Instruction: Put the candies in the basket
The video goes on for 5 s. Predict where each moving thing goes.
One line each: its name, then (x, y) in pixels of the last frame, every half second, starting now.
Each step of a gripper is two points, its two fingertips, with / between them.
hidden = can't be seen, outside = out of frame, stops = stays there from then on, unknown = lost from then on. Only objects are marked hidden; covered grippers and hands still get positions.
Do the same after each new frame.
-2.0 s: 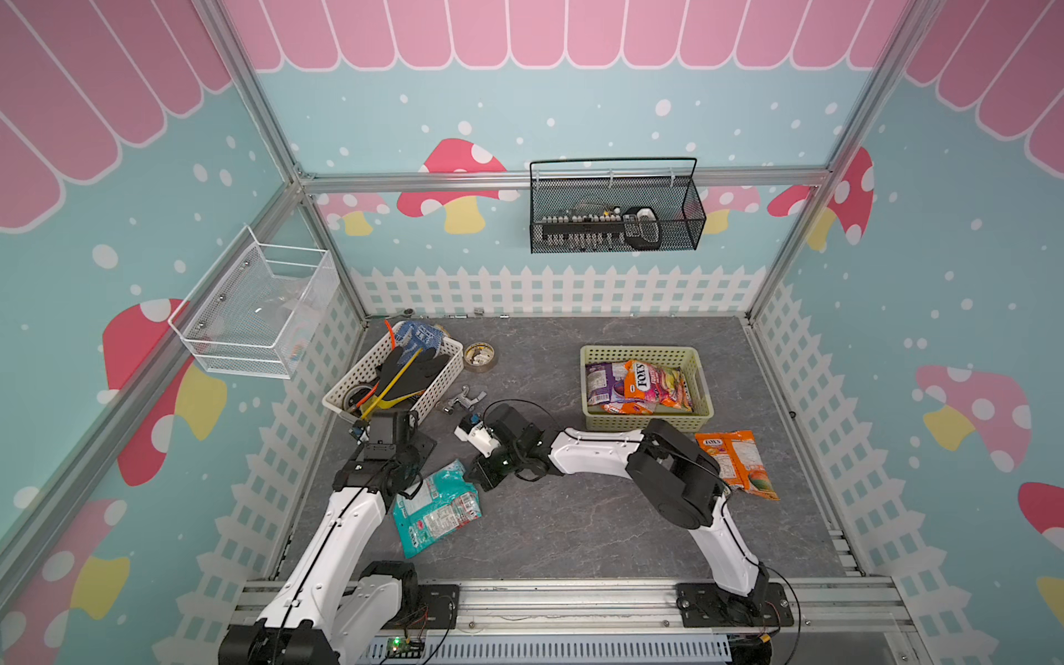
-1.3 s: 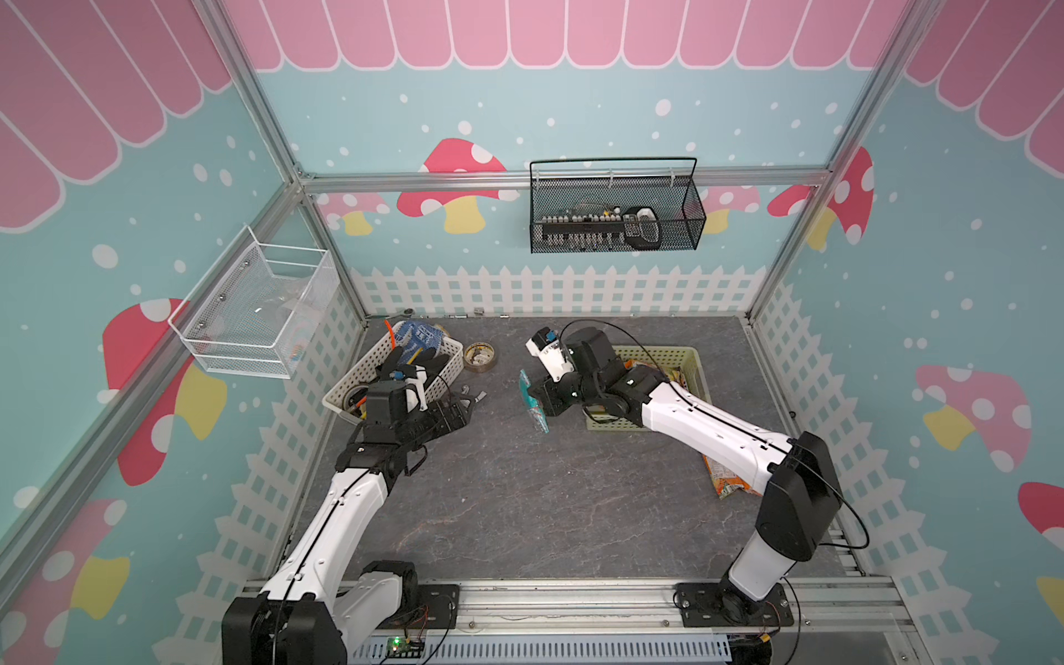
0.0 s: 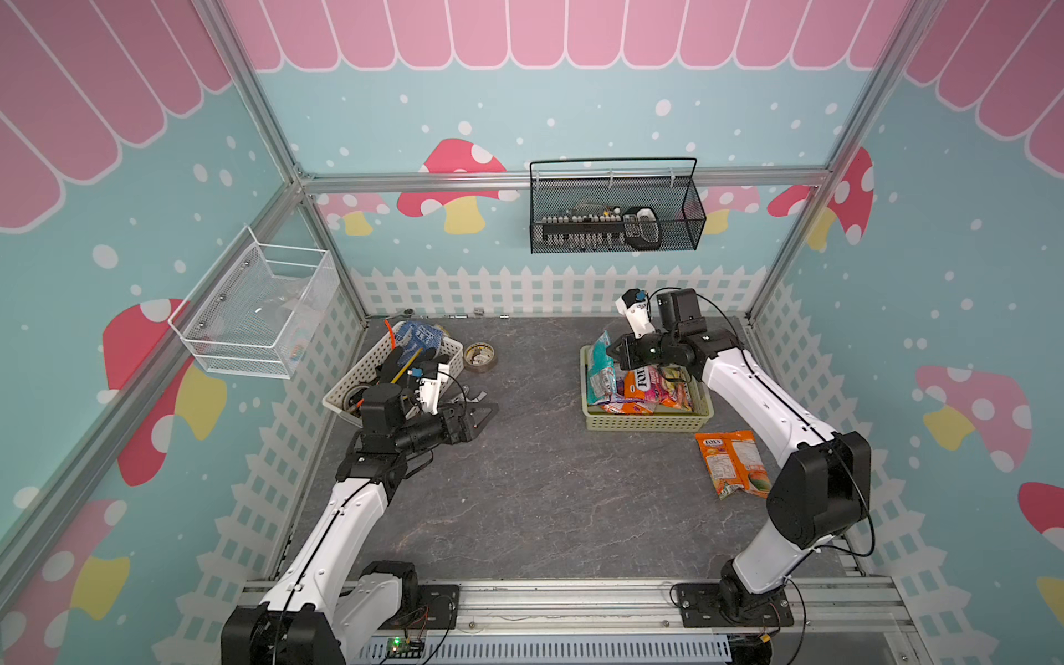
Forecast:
teal candy bag: (602, 367) (607, 373) (613, 380) stops
robot's left gripper: (474, 408)/(497, 408) (474, 408)/(497, 407) (474, 408)/(497, 407) (474, 408)/(496, 407) (478, 409)/(502, 409) (508, 425)/(531, 430) (510, 429)/(535, 437) (512, 430)/(536, 439) (513, 430)/(536, 440) (515, 430)/(537, 442) (502, 418)/(529, 429)
robot's right gripper: (608, 350)/(609, 350) (617, 357)/(618, 357) (632, 366)/(633, 366) (640, 370)/(641, 370) (639, 359)/(659, 360) (678, 401)/(713, 422) (730, 484)/(740, 503) (723, 483)/(727, 499) (728, 475)/(732, 490) (734, 478)/(734, 480) (765, 431)/(766, 432)

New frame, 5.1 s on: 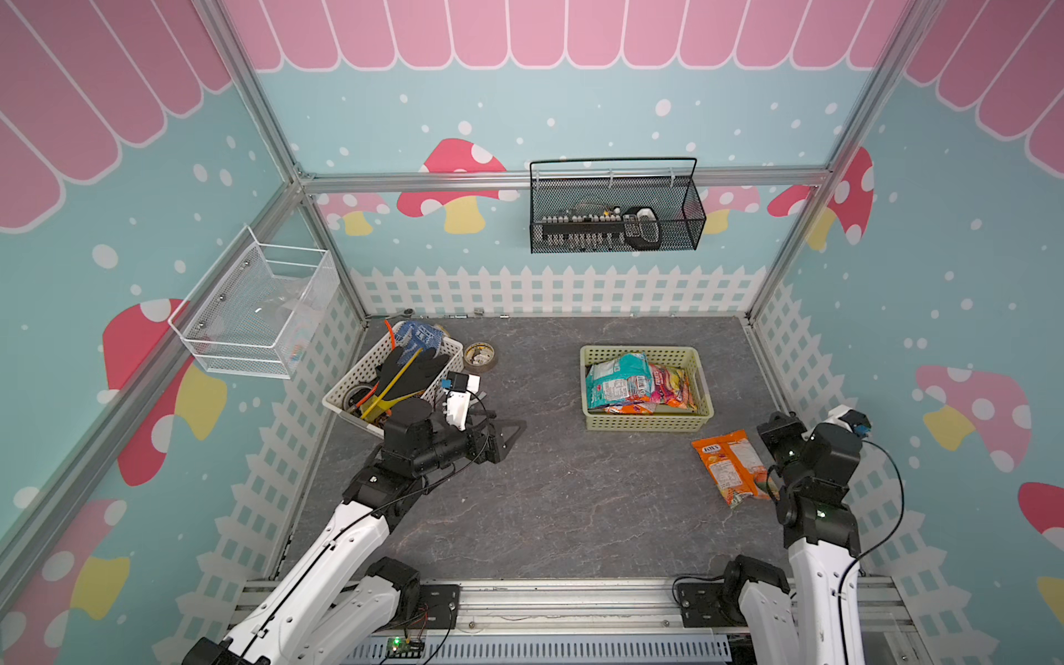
orange candy bag: (733, 467) (733, 467) (732, 467) (734, 465) (735, 465) (744, 457) (753, 415) (707, 375) (669, 370) stops
robot's right gripper: (776, 414)/(777, 415) (757, 412)/(770, 428) (755, 464)/(764, 495) (741, 467)/(747, 497) (731, 482)/(732, 492) (742, 477)/(742, 478) (783, 424)/(783, 425) (711, 369)/(712, 370) (673, 369)/(674, 369) (665, 376)/(666, 379) (656, 377)/(666, 397)

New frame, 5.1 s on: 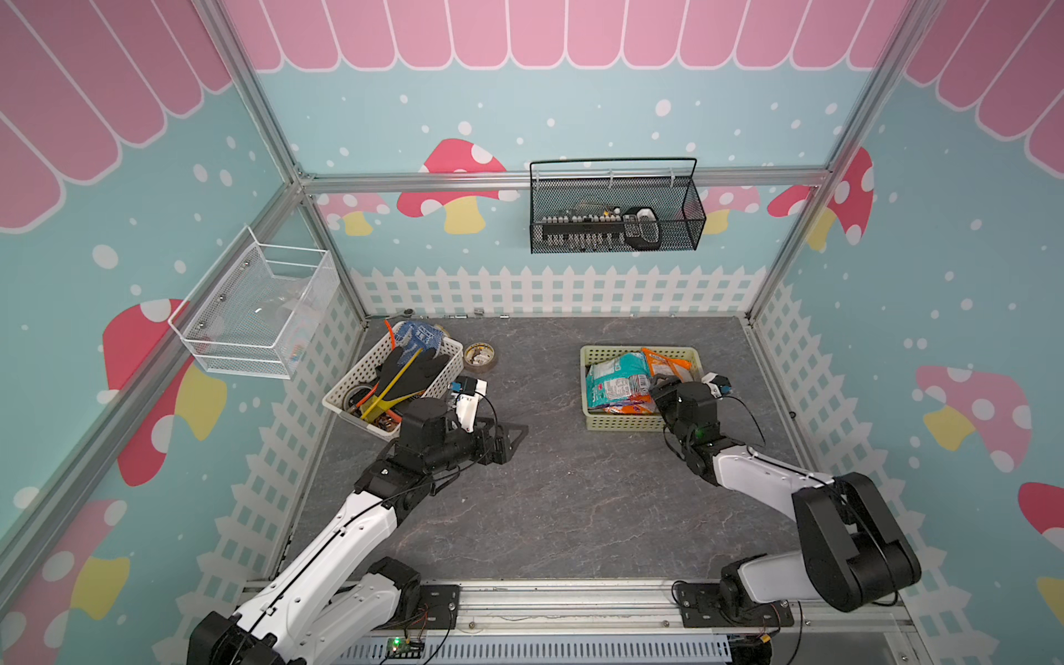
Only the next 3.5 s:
robot's left gripper: (494, 422)/(527, 429) (483, 410)/(517, 421) (458, 407)/(495, 407) (435, 396)/(479, 396) (413, 396)/(457, 393) stops
robot's right gripper: (657, 376)/(669, 398) (672, 372)/(709, 390) (689, 411)/(738, 413) (689, 418)/(736, 418) (690, 399)/(735, 395) (683, 419)/(726, 414) (693, 399)/(737, 399) (693, 399)/(738, 399)

